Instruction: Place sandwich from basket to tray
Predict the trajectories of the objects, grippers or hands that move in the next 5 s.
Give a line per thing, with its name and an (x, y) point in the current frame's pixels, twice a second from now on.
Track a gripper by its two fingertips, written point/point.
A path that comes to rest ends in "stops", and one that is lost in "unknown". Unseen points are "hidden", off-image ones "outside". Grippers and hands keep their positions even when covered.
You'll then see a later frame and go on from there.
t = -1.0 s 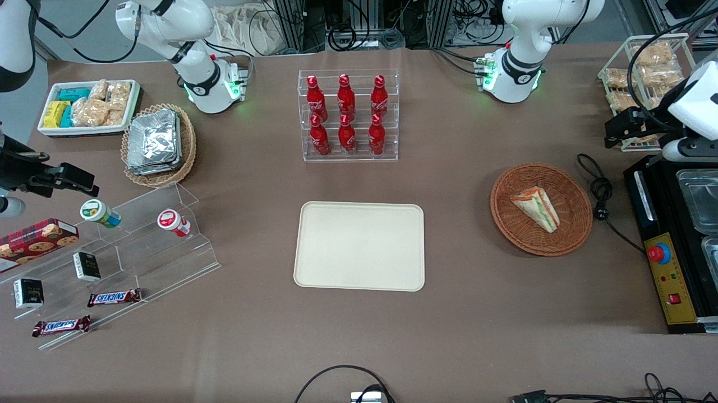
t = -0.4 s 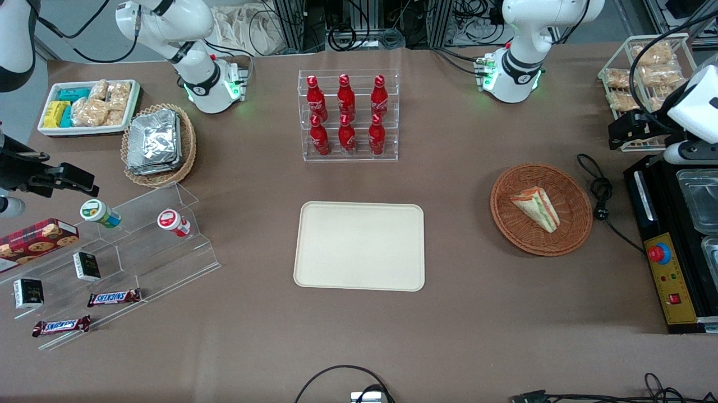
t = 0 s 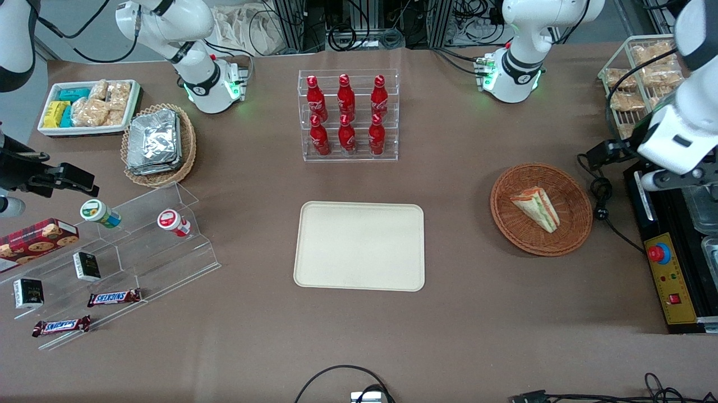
triangular wrapped sandwich: (537, 208) (537, 208) (537, 208) (537, 208) (537, 208) (537, 208) (538, 208) (538, 209) (543, 210) (544, 210) (514, 216)
gripper: (592, 167)/(638, 160) (560, 191)/(595, 177) (544, 200)/(571, 182) (533, 200)/(557, 183) (528, 204)/(550, 187) (529, 211)/(549, 193) (527, 213)/(543, 198) (532, 209)/(537, 204) (537, 207)/(541, 204) (540, 203)/(546, 201) (513, 205)/(519, 206)

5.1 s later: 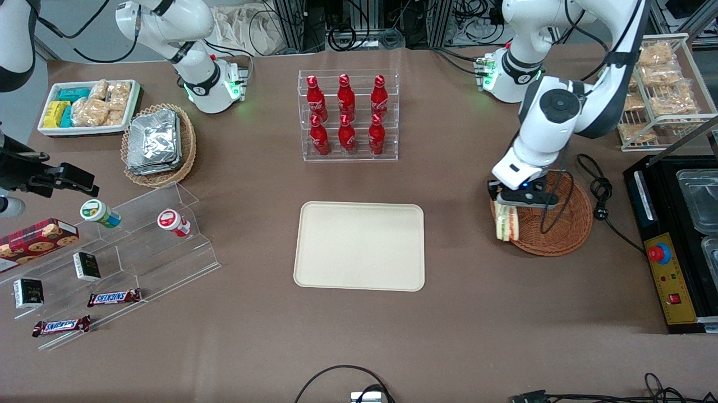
triangular wrapped sandwich: (506, 217) (464, 226) (429, 236) (409, 244) (397, 244) stops
gripper: (502, 206)/(509, 207) (462, 212)/(468, 213) (425, 224)/(431, 225) (406, 234)/(411, 235) (395, 236)/(400, 237) (390, 235)/(402, 237) (379, 232)/(407, 236) (381, 242)/(413, 244) (416, 259)/(451, 255) (490, 259)/(529, 250) (553, 242)/(597, 235)

